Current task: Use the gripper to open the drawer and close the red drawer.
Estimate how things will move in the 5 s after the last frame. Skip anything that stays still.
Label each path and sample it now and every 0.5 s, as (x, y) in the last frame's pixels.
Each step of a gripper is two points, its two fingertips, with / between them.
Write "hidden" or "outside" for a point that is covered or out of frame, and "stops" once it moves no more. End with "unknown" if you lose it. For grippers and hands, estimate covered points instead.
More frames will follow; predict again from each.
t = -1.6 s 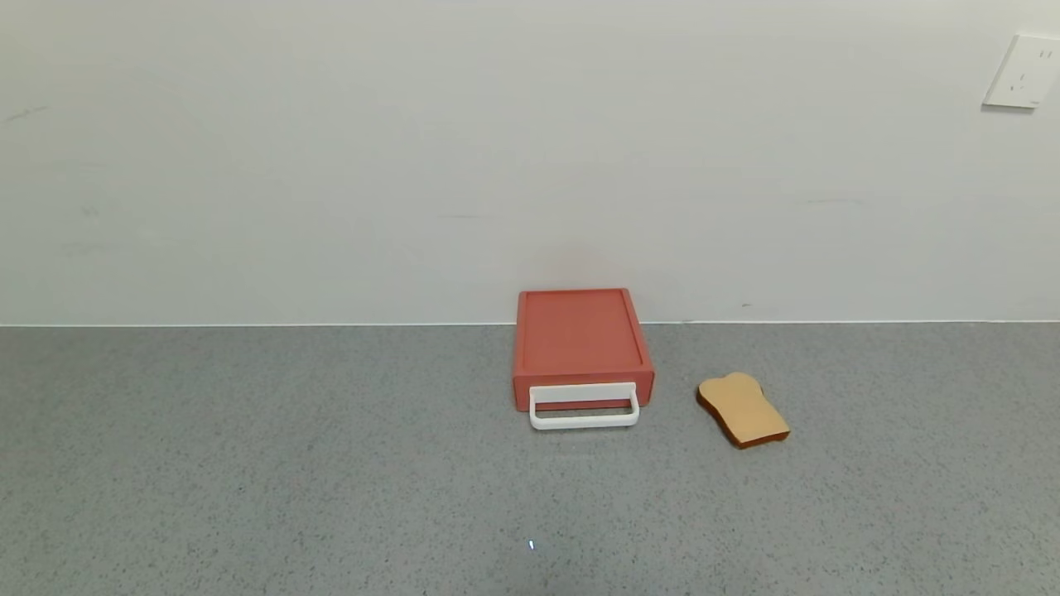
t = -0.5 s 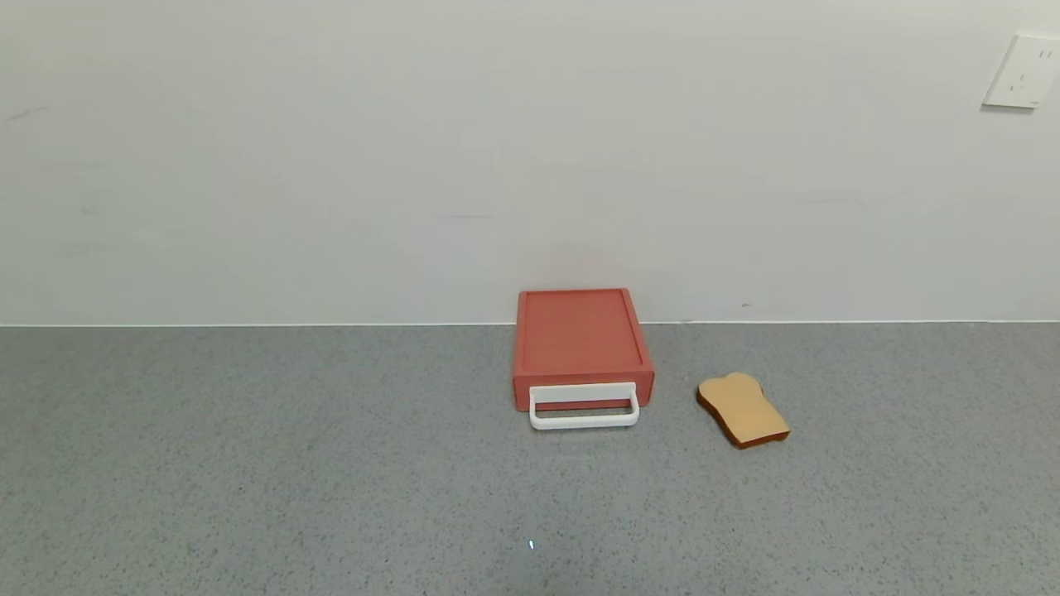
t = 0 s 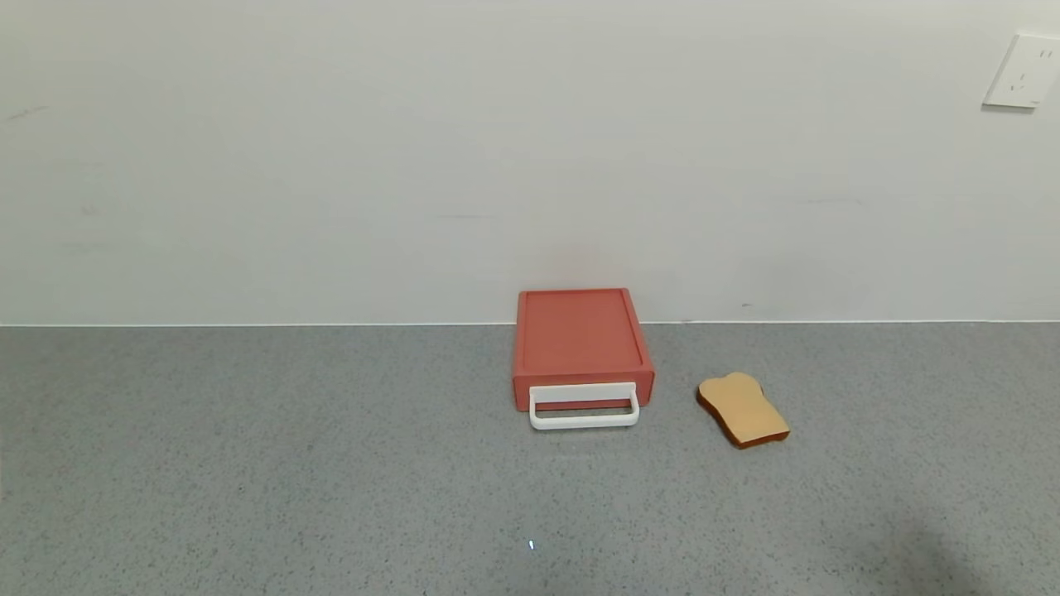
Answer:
robot's right gripper: outside (873, 295)/(955, 280) (692, 337)/(773, 327) (645, 387)/(723, 385) (631, 392)/(705, 401) (622, 402)/(694, 409) (624, 399)/(693, 405) (627, 403)/(696, 404) (624, 405)/(690, 401) (624, 406)/(690, 402) (625, 414)/(690, 409)

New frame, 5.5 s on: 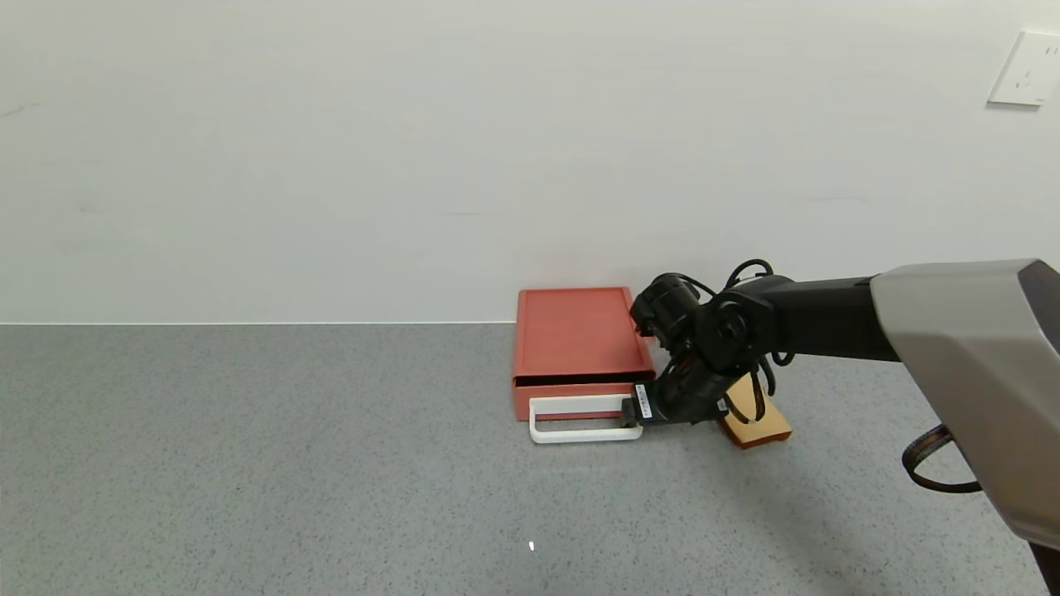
red drawer with white handle: (585, 372) (585, 384) (587, 398) (588, 414) (588, 428) (588, 443) (591, 450) stops
robot's right gripper: (628, 427)/(694, 420) (634, 444)/(703, 434) (643, 462)/(713, 450) (644, 479)/(717, 466) (646, 499)/(721, 483) (648, 517)/(726, 499) (652, 526)/(731, 508) (651, 528)/(731, 508) (652, 524)/(733, 504) (658, 489)/(743, 470) (670, 415)/(752, 400)

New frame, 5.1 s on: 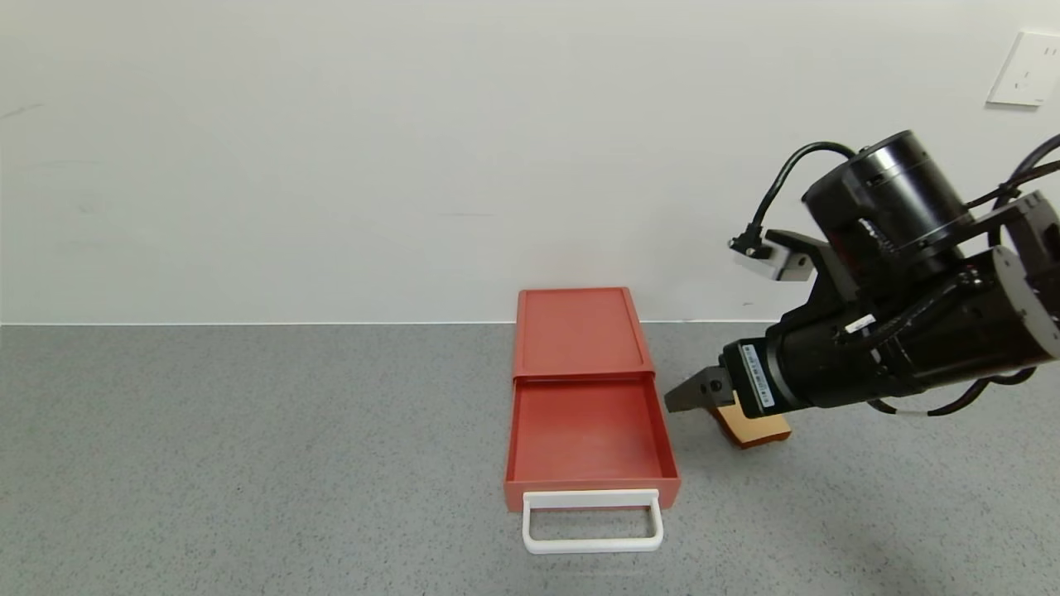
robot's right gripper: (673, 403)/(754, 390) (699, 339)/(775, 340) (720, 323)/(793, 331) (722, 325)/(795, 332) (718, 344)/(794, 346) (680, 398)/(766, 394) (607, 469)/(699, 455) (569, 500)/(660, 483) (555, 510)/(646, 499) (551, 522)/(642, 512) (545, 527)/(638, 518)

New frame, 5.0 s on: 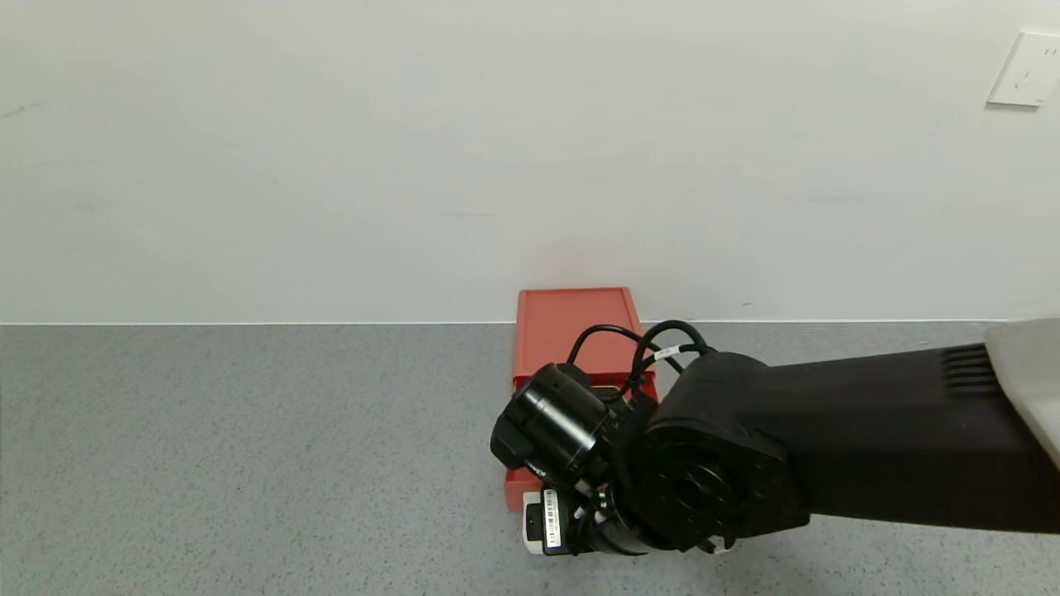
red drawer with white handle: (591, 455) (591, 455) (591, 455) (591, 455) (591, 448) (589, 431) (588, 412) (587, 394) (585, 379) (584, 370) (583, 367)
robot's right gripper: (545, 527)/(638, 518) (543, 556)/(639, 542) (551, 577)/(645, 562) (554, 575)/(645, 562) (553, 552)/(642, 541) (550, 529)/(635, 517) (553, 501)/(634, 490) (551, 480)/(628, 471) (549, 459)/(622, 450) (548, 447)/(619, 439) (548, 443)/(618, 434)

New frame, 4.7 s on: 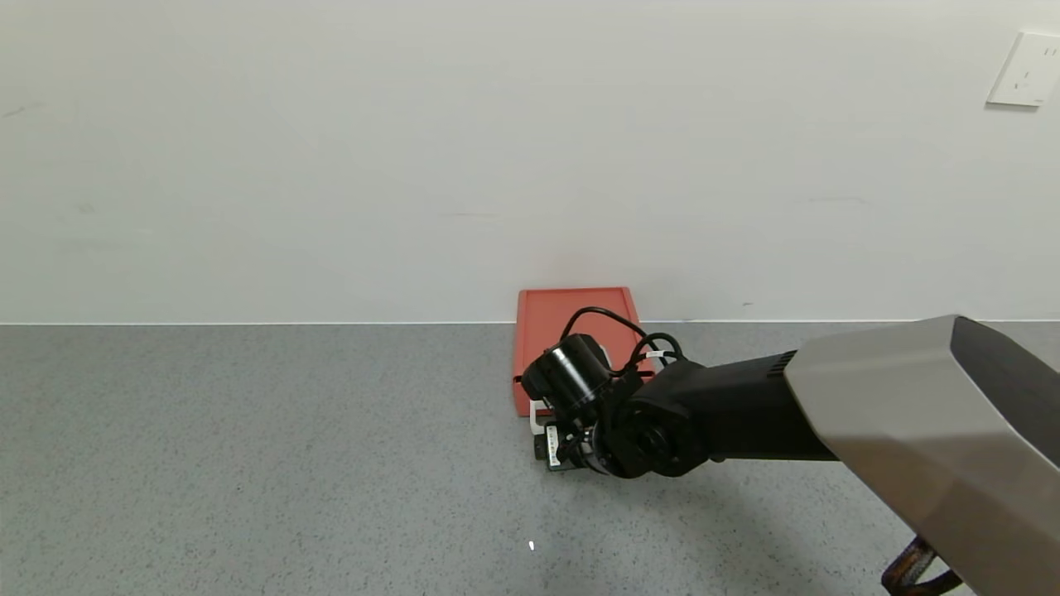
robot's right gripper: (548, 445)/(618, 436) (548, 442)/(618, 433) (548, 438)/(618, 429) (549, 438)/(617, 429) (547, 438)/(619, 424) (597, 419)/(678, 391) (792, 400)/(878, 365) outside outside outside outside

